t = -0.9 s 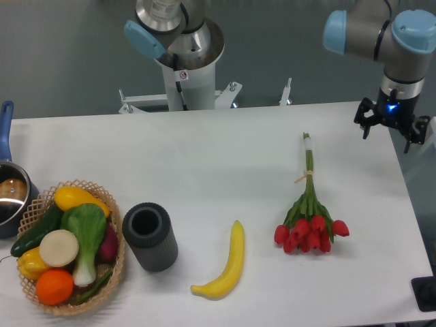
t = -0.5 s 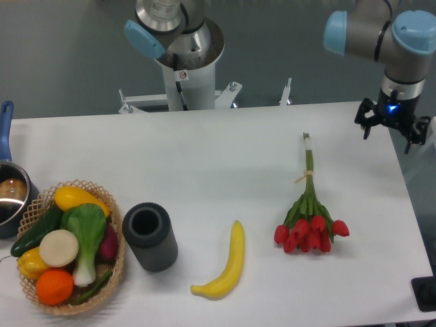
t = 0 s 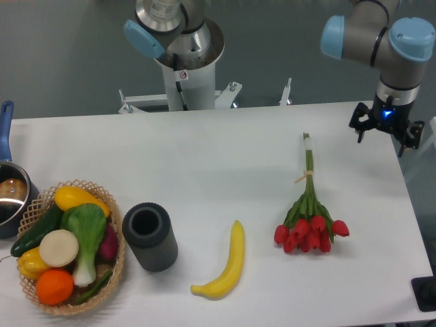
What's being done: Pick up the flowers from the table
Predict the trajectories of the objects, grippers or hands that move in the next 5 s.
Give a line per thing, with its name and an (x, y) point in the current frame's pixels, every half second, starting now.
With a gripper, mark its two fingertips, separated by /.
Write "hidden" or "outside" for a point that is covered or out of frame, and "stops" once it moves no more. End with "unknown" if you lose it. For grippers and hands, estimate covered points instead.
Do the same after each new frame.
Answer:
red tulip bouquet: (311, 202) (311, 202) (311, 202) (311, 202) (311, 202) (311, 202) (311, 202) (311, 203) (317, 204) (329, 203) (319, 175)
gripper: (398, 153)/(361, 141) (377, 163)/(340, 153) (356, 172)/(321, 162) (342, 182)/(308, 172) (333, 185)/(301, 174) (326, 190)/(294, 178) (315, 191)/(297, 184) (310, 190)/(302, 187) (324, 187)/(316, 184) (335, 183)/(325, 181) (320, 172)/(307, 168)

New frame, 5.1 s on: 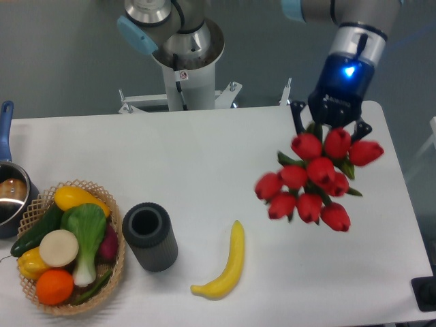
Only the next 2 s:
red tulip bouquet: (318, 172) (291, 134) (270, 104) stops
gripper: (316, 170)/(304, 166) (269, 145)/(256, 137) (260, 143)/(247, 134) (258, 143)/(245, 134) unknown

